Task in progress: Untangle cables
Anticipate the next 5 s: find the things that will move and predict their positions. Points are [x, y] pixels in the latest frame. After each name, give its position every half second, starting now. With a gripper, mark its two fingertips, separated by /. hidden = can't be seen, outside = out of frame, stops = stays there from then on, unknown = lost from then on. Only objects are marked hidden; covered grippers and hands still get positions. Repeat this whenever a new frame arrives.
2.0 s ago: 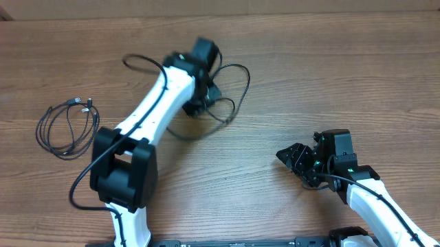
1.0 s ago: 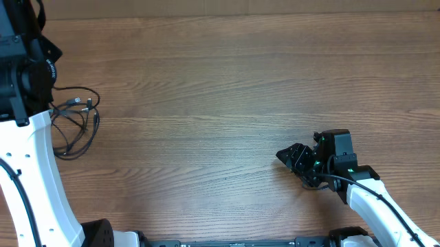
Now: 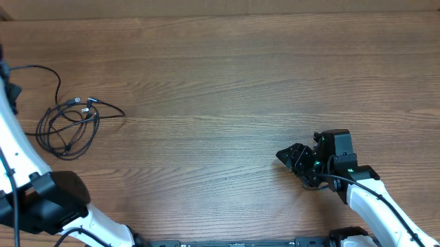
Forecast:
long black cable: [52, 106] [87, 125] [109, 132] [110, 132] [110, 132] [110, 132] [110, 132] [110, 132] [110, 132] [94, 128] [43, 123]
short black cable with silver plug: [79, 120] [96, 127] [110, 133] [110, 133] [110, 133] [110, 133] [110, 133] [110, 133] [112, 133] [116, 133] [72, 127]
robot's left gripper: outside [6, 144]/[24, 109] [67, 93]/[97, 69] [94, 101]/[130, 88] [87, 131]/[127, 114] [130, 131]/[164, 122] [81, 113]/[118, 102] [79, 122]/[112, 114] [100, 121]/[100, 121] [17, 77]/[17, 76] outside

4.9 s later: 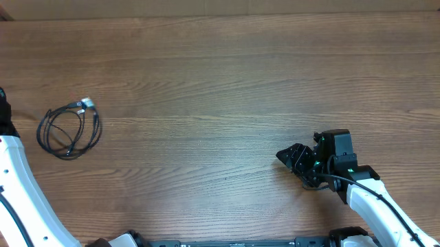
long black cable: [45, 123] [38, 122] [33, 137] [30, 135] [26, 136] [26, 134] [26, 134] [26, 133] [26, 133] [23, 133] [20, 133]
short black cable with silver plug: [69, 127] [86, 128] [96, 134] [95, 135] [95, 136] [95, 136] [95, 136] [94, 135] [94, 133] [87, 139] [79, 146]
robot's left gripper: outside outside outside [2, 92]/[25, 60] [94, 116]/[118, 96] [94, 160]/[118, 133] [94, 153]/[111, 128] [100, 158]/[112, 139] [107, 150]/[107, 149] [40, 104]/[40, 104] [11, 130]/[12, 129]

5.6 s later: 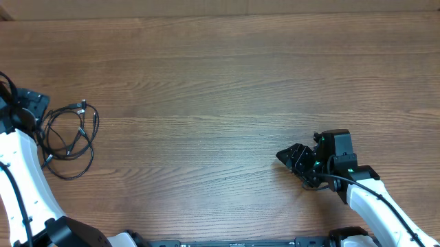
robot's left gripper: [23, 136]/[37, 102] [104, 101]/[129, 80] [157, 123]/[190, 121] [142, 151]/[178, 149] [133, 152]/[170, 149] [123, 167]/[162, 165] [124, 174]/[162, 171] stops
robot's right gripper: [279, 156]/[292, 168] [274, 152]/[289, 163] [281, 141]/[303, 148] [298, 149]/[332, 157] [310, 152]/[345, 158] [315, 154]/[350, 159] [315, 154]/[350, 160] [328, 155]/[366, 156] [322, 137]/[359, 135] [310, 138]/[347, 135] [308, 140]/[344, 135]

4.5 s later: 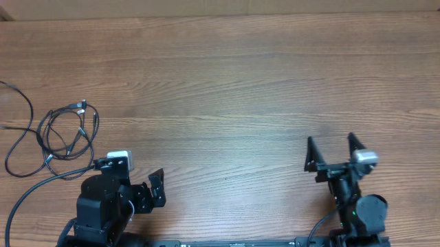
robot's left gripper: [124, 175]/[162, 172] [124, 175]/[162, 172] [124, 175]/[162, 172] [123, 175]/[161, 172] [122, 155]/[159, 153] [122, 141]/[161, 143] [128, 143]/[165, 148] stops

